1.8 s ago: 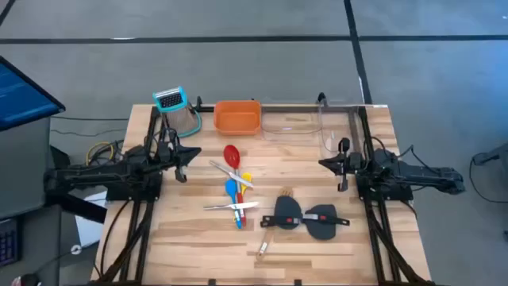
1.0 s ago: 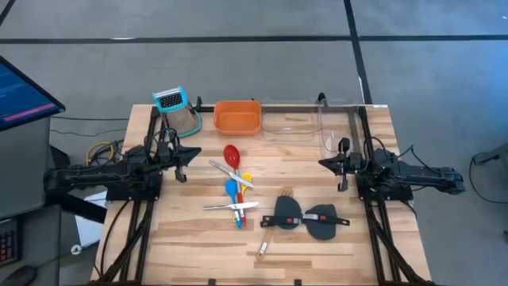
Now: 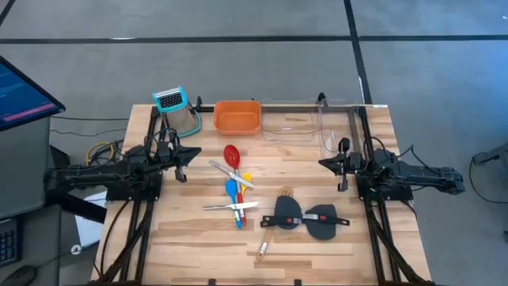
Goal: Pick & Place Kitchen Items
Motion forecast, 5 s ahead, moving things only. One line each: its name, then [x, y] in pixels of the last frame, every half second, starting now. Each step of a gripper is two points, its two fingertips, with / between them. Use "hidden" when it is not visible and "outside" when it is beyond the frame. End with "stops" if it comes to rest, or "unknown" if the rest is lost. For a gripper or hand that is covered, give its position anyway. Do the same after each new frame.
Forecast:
robot's left gripper: [202, 150]/[202, 150] [202, 150]/[202, 150] [202, 150]/[202, 150] [204, 155]/[204, 155] [205, 156]/[205, 156] [205, 156]/[205, 156] [205, 156]/[205, 156] [205, 156]/[205, 156] [204, 155]/[204, 155] [203, 155]/[203, 155] [216, 167]/[216, 167]

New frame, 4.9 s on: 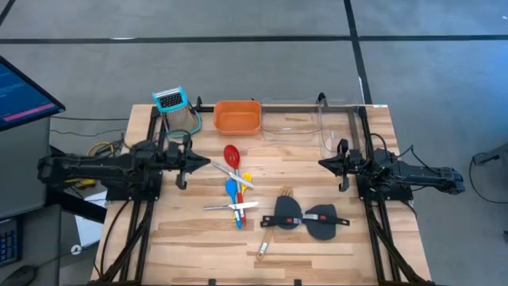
robot's left gripper: [212, 163]/[212, 163] [215, 178]/[215, 178] [218, 194]/[218, 194] [224, 212]/[224, 212] [227, 208]/[226, 212] [227, 205]/[227, 215] [227, 201]/[228, 212] [228, 201]/[229, 210] [230, 204]/[231, 209] stops

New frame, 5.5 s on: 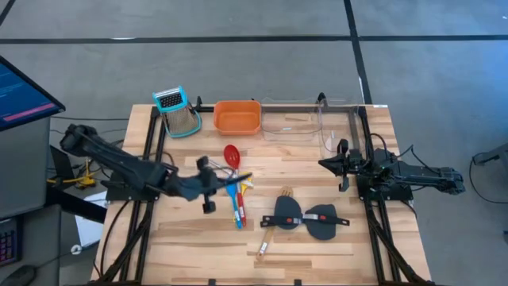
silver table knife: [226, 183] [222, 150] [228, 123] [236, 112] [237, 112] [237, 112] [237, 113] [237, 113] [239, 115] stops
robot's left gripper: [228, 180]/[228, 180] [227, 144]/[227, 144] [231, 117]/[231, 117] [239, 108]/[239, 109] [241, 108]/[242, 108] [239, 111]/[239, 111] [239, 112]/[239, 112] [238, 113]/[238, 114] [236, 114]/[238, 116] [240, 109]/[242, 112] [247, 112]/[248, 112]

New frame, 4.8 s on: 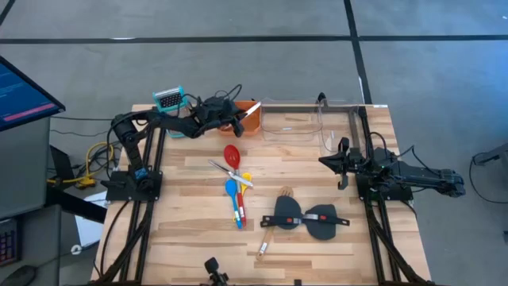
robot's left gripper: [246, 112]/[247, 114] [244, 115]/[244, 115] [238, 151]/[238, 151] [228, 178]/[228, 178] [226, 174]/[226, 174] [241, 165]/[241, 165] [229, 172]/[229, 172] [230, 168]/[230, 169] [225, 169]/[223, 175] [228, 167]/[226, 173] [228, 162]/[227, 168]

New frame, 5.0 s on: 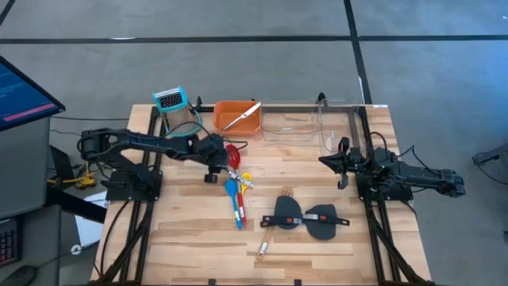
silver table knife: [232, 174] [232, 174] [232, 174] [232, 174] [232, 174] [231, 174] [231, 175] [229, 167] [227, 145] [233, 123] [236, 110]
robot's left gripper: [228, 162]/[227, 168] [247, 148]/[247, 154] [230, 161]/[229, 167] [229, 168]/[226, 174] [229, 168]/[227, 173] [229, 172]/[227, 176] [229, 173]/[229, 174] [226, 166]/[226, 166] [225, 142]/[225, 143] [238, 116]/[238, 116] [240, 106]/[241, 106]

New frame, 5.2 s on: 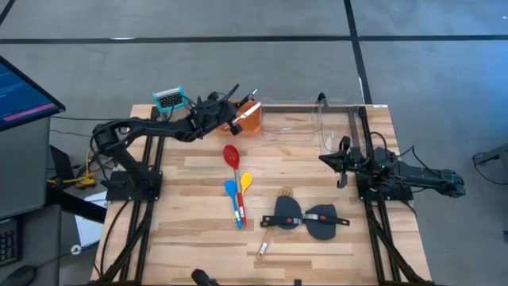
robot's left gripper: [239, 105]/[239, 105] [236, 107]/[236, 107] [236, 108]/[236, 108] [234, 109]/[235, 109] [233, 111]/[234, 111] [232, 109]/[235, 113] [237, 111]/[237, 111] [241, 112]/[241, 112] [244, 136]/[244, 136] [248, 166]/[248, 167] [244, 190]/[244, 190]

